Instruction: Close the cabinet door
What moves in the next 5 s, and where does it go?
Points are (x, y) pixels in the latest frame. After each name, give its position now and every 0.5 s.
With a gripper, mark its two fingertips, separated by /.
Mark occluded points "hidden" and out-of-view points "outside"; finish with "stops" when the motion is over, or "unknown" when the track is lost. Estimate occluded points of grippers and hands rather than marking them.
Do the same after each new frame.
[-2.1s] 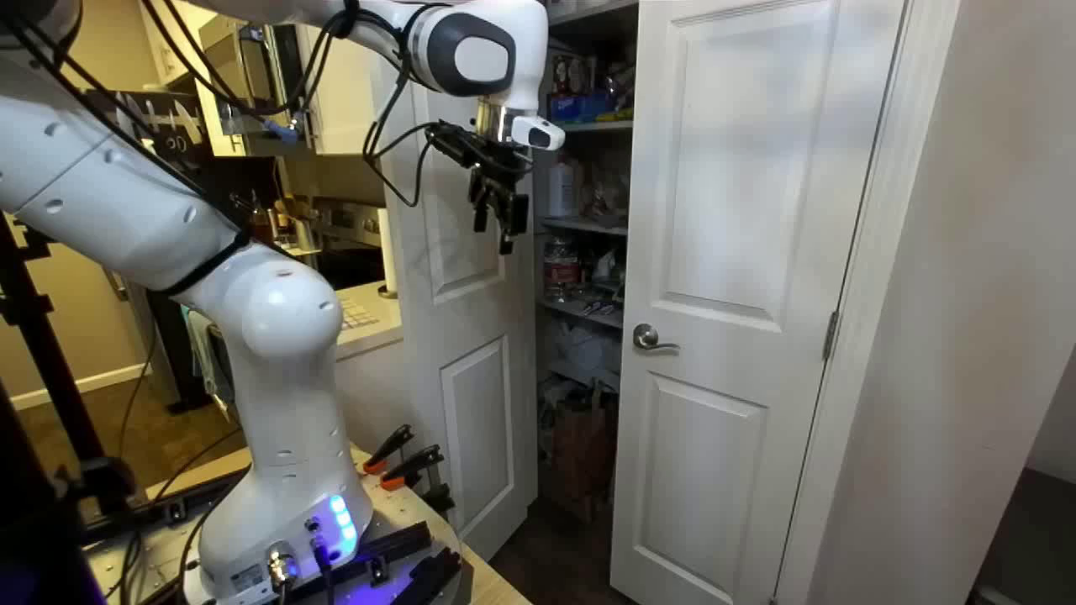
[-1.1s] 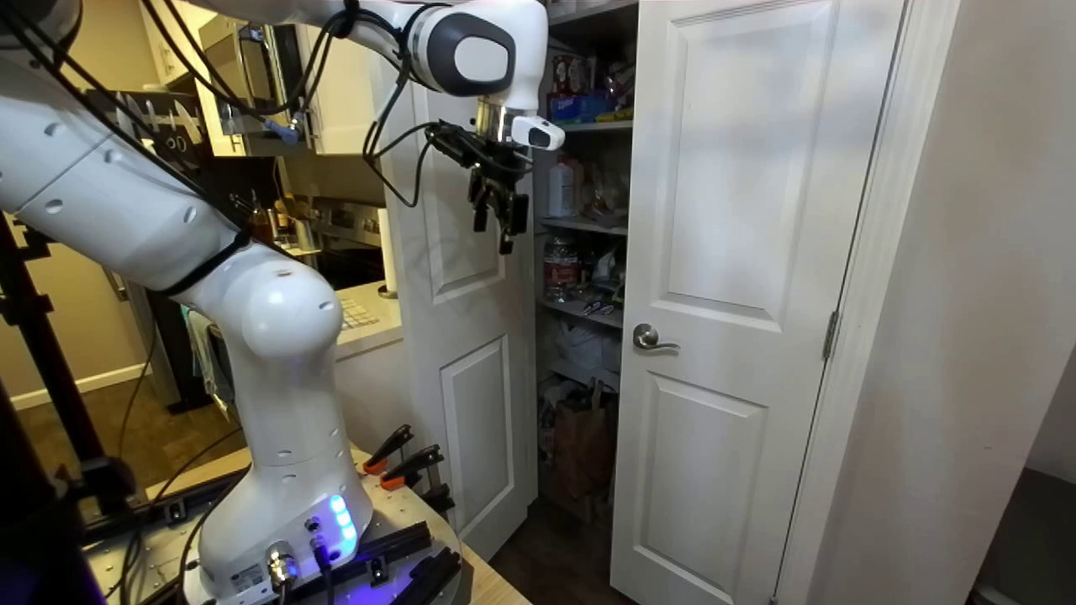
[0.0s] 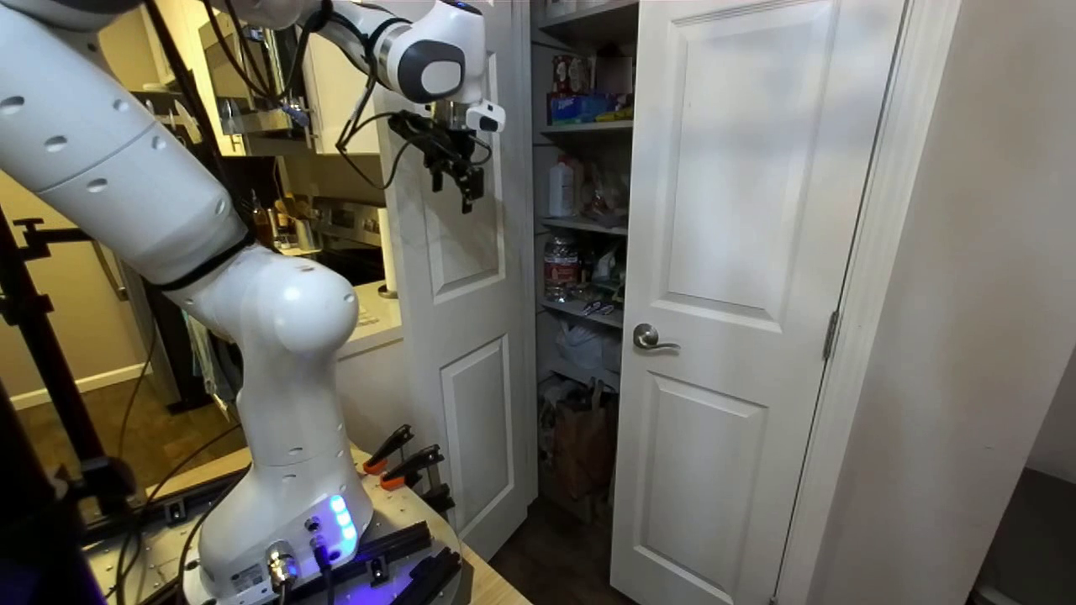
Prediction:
white paneled door: (461, 252) (461, 252) (461, 252) (461, 252) (461, 252) (461, 252) (461, 252) (461, 252) (463, 253) (471, 256) (484, 260)
gripper: (465, 213)/(439, 193) (446, 213)/(411, 196) (445, 213)/(410, 196) (442, 212)/(406, 195) (412, 205)/(376, 191) (380, 203)/(346, 191) (370, 196)/(337, 187) (370, 187)/(336, 181) (377, 187)/(343, 185) (400, 184)/(369, 189) (427, 180)/(399, 187)

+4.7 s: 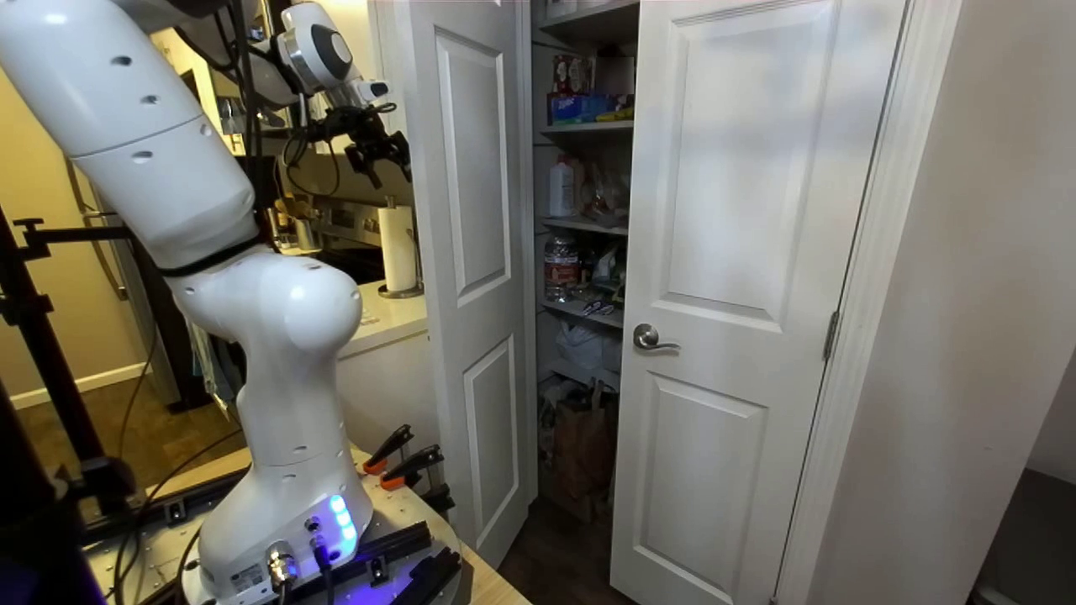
white paneled door: (476, 257) (491, 262) (506, 267) (527, 271) (546, 272) stops
gripper: (411, 181)/(382, 188) (444, 178)/(416, 185) (475, 178)/(449, 183) (521, 174)/(493, 178) (537, 172)/(509, 172) (515, 179)/(489, 181) (507, 191)/(482, 201) (558, 184)/(532, 196) (558, 185)/(532, 198) (559, 186)/(536, 196) (582, 187)/(561, 199)

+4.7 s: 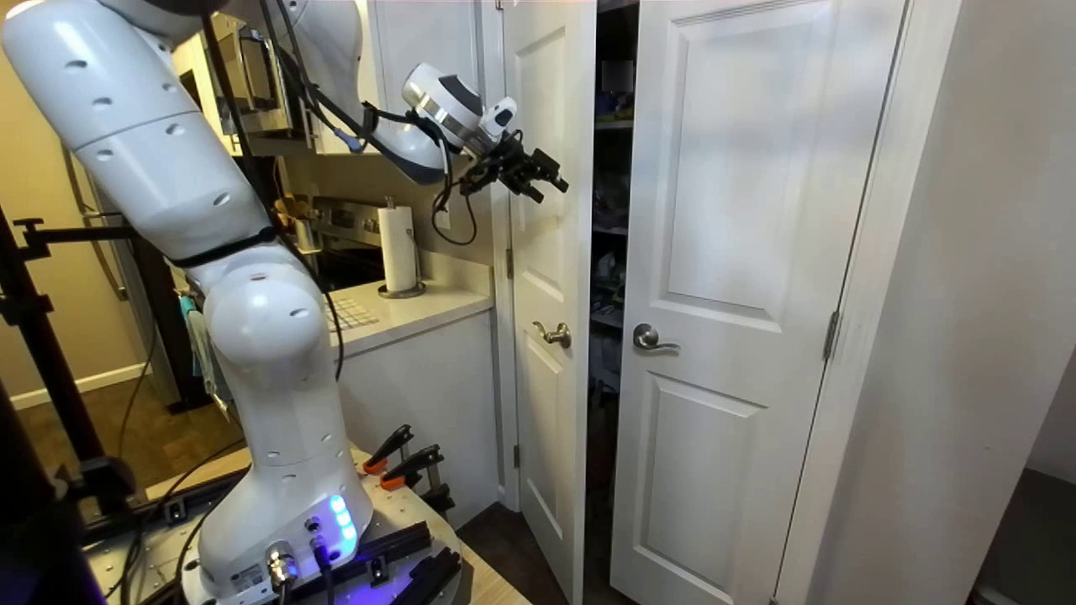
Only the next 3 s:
gripper: (566, 190)/(543, 200) (590, 183)/(569, 195) (602, 185)/(582, 195) (618, 182)/(597, 192) (638, 182)/(617, 191) (647, 185)/(626, 193) (633, 203)/(614, 205)

